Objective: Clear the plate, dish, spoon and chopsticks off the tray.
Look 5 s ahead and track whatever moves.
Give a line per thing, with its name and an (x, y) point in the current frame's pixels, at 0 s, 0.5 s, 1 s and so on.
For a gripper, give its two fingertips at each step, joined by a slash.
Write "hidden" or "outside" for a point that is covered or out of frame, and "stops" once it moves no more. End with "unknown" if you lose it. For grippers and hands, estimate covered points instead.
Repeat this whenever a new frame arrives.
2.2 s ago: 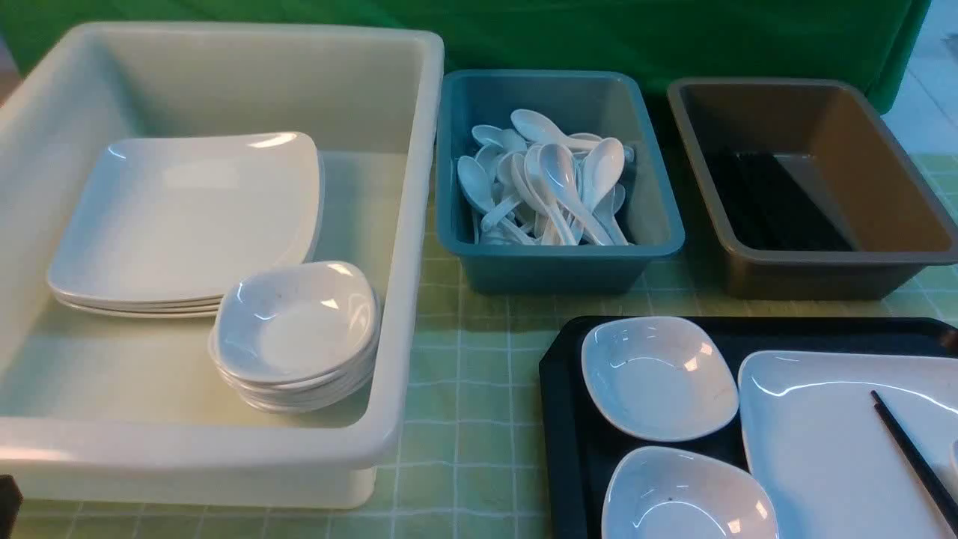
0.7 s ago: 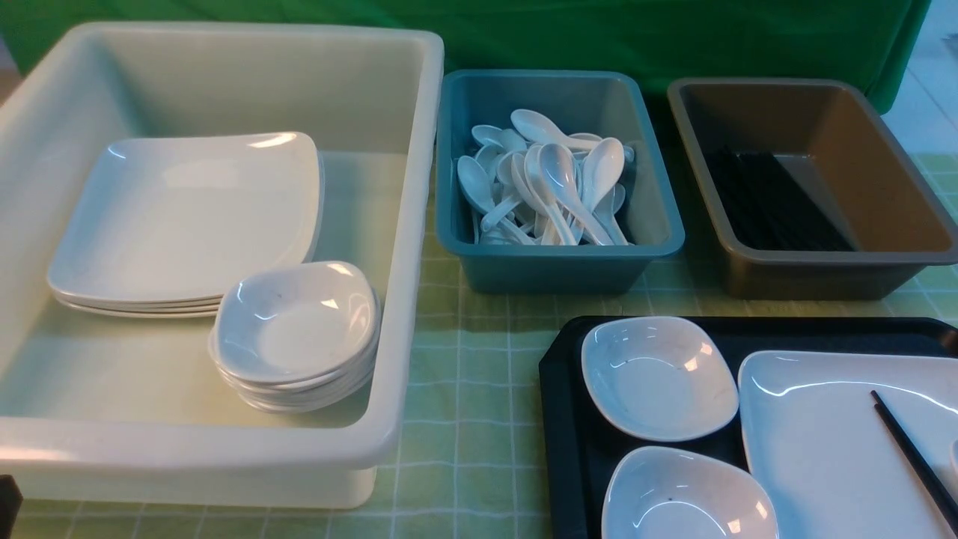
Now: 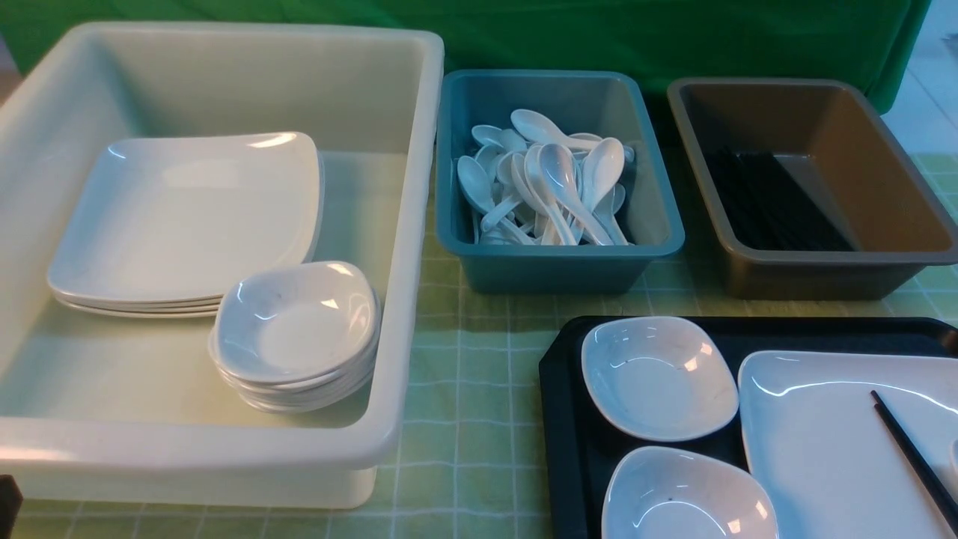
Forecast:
white soup spoon: (955, 458) (955, 458) (955, 458) (955, 458) (955, 458) (955, 458) hidden (675, 138) (537, 172) (521, 196) (521, 196)
robot's right gripper: outside outside outside outside outside outside outside (579, 156)/(594, 151) (562, 156)/(593, 144) (871, 210)/(872, 209) outside

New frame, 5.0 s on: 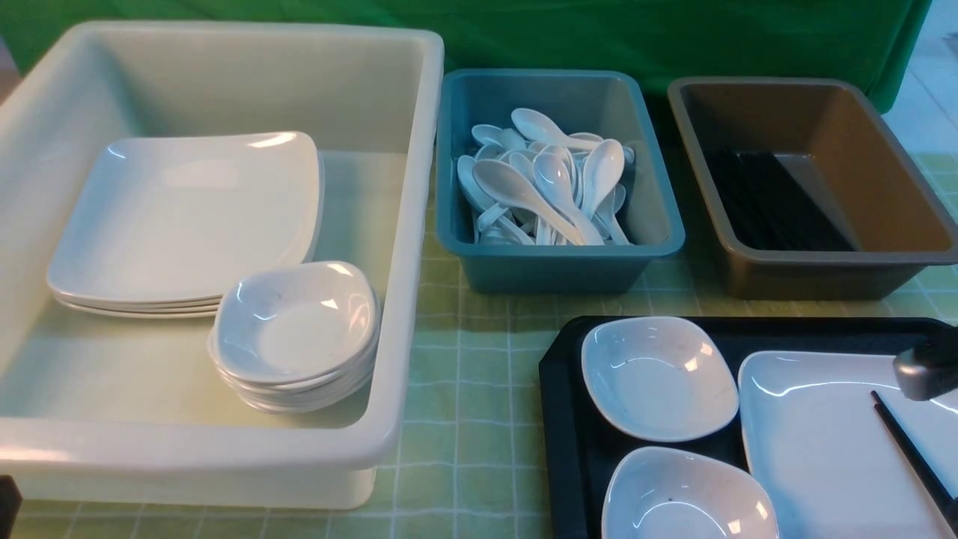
black chopsticks: (922, 467) (922, 467) (928, 439) (917, 281) (878, 111) (795, 186) (778, 201) stops
robot's left gripper: (2, 488)/(5, 488) (2, 488)/(5, 488) (2, 488)/(5, 488) (2, 488)/(5, 488) (2, 488)/(5, 488) (2, 488)/(5, 488) (2, 488)/(5, 488) (2, 488)/(5, 488) outside/(2, 477) outside (88, 274)/(88, 274)
robot's right gripper: outside outside outside outside (845, 105)/(856, 106) (799, 161)/(826, 163) (953, 188)/(953, 188) outside outside outside outside

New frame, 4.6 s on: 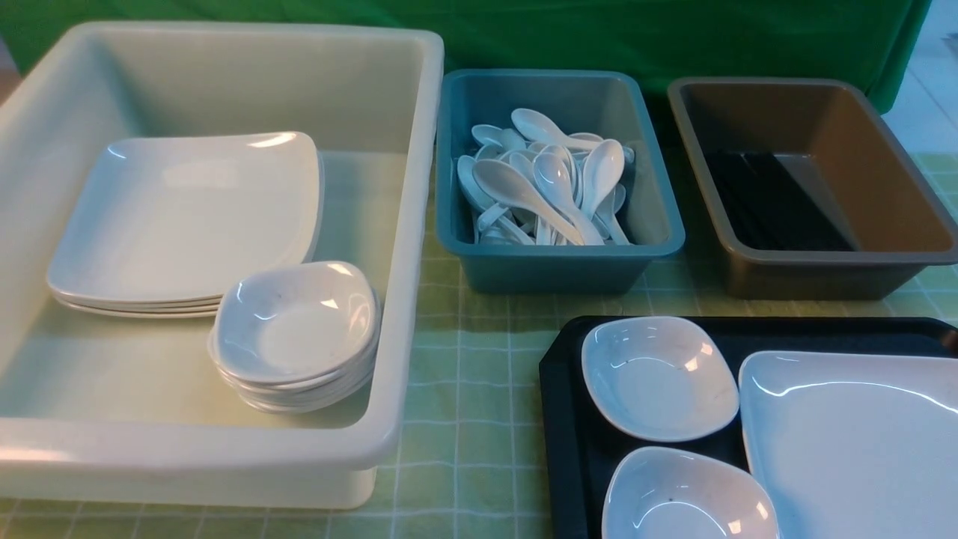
small white dish: (690, 512) (690, 512) (690, 512) (690, 512) (690, 513) (695, 492) (480, 324) (262, 205) (262, 268) (287, 311) (295, 317)
robot's left gripper: outside (215, 281)/(216, 281) (552, 493)/(564, 494) (626, 473)/(672, 490) (619, 473)/(662, 491) (638, 490)/(644, 492) (479, 210)/(483, 210) (154, 217)/(157, 216) (199, 254)/(203, 253) (189, 256)/(227, 250) (292, 129)/(306, 125)

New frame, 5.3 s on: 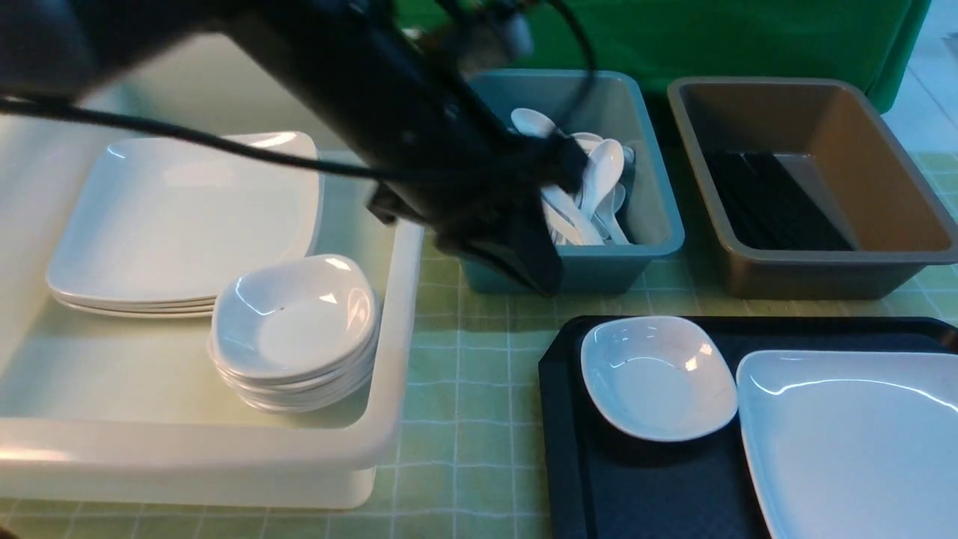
small white dish: (659, 379) (659, 377) (662, 373) (664, 368) (665, 366) (677, 363) (672, 298) (379, 149) (237, 239) (262, 271) (288, 303)
robot's left gripper: (562, 280)/(565, 280) (587, 395)/(630, 395) (604, 372)/(652, 365) (596, 386)/(638, 383) (597, 395)/(640, 388) (617, 393)/(655, 382) (667, 280)/(671, 279) (265, 134)/(269, 134) (178, 243)/(181, 242) (212, 286)/(221, 282) (139, 254)/(191, 241)

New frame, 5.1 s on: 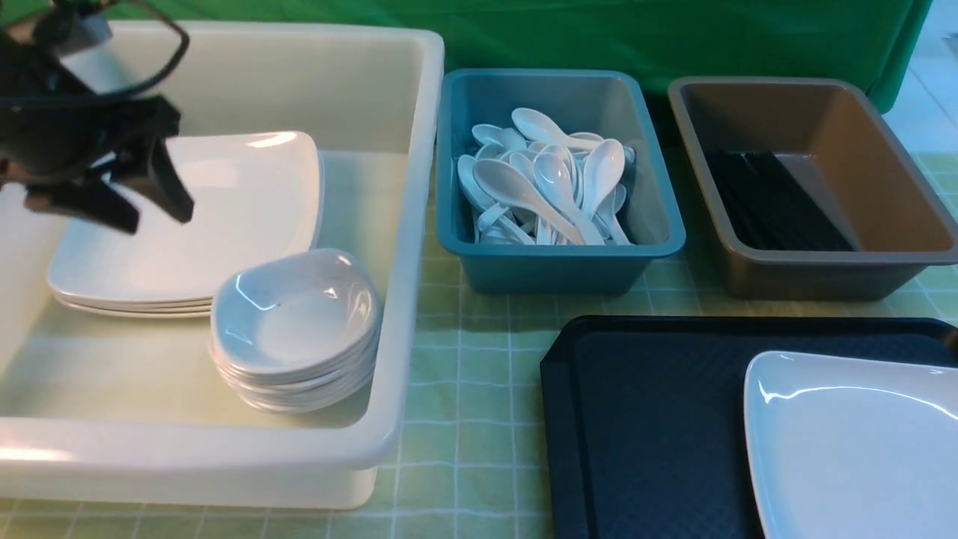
white rectangular plate: (873, 461) (873, 461) (874, 461) (883, 461) (886, 452) (802, 397) (533, 299) (263, 201) (118, 154) (153, 169) (170, 178)
black serving tray: (766, 437) (766, 437) (766, 437) (775, 436) (787, 434) stops
robot's left gripper: (156, 214)/(200, 200) (567, 287)/(569, 286) (734, 458)/(796, 461) (768, 472)/(832, 469) (802, 465)/(808, 464) (746, 238)/(750, 237) outside outside outside (36, 140)/(38, 139) (59, 141)/(75, 138)

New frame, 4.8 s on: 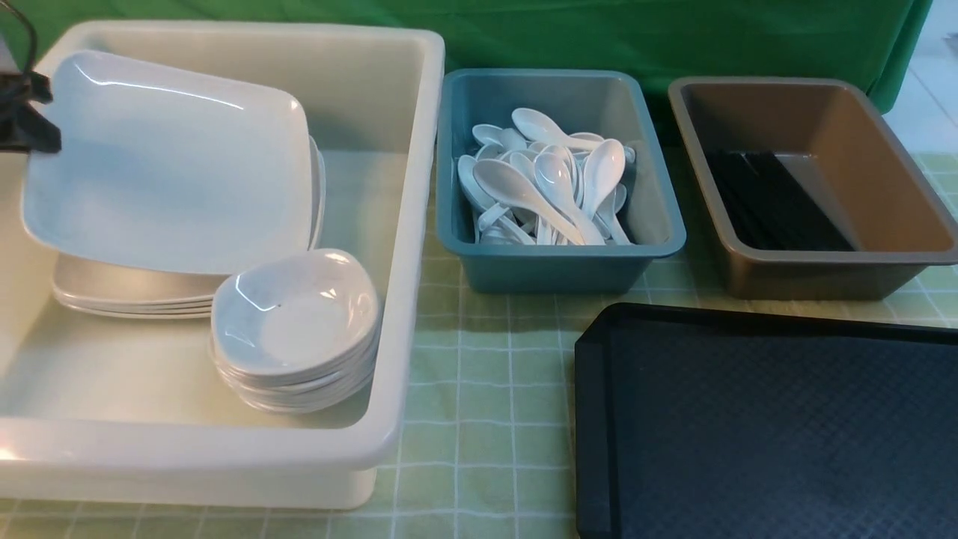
white rectangular plate: (169, 166) (172, 196) (189, 213) stops
robot's left gripper: (59, 132)/(64, 130) (51, 138)/(89, 133) outside/(0, 13) outside outside outside outside (31, 220)/(31, 220) (53, 457)/(53, 457) outside outside

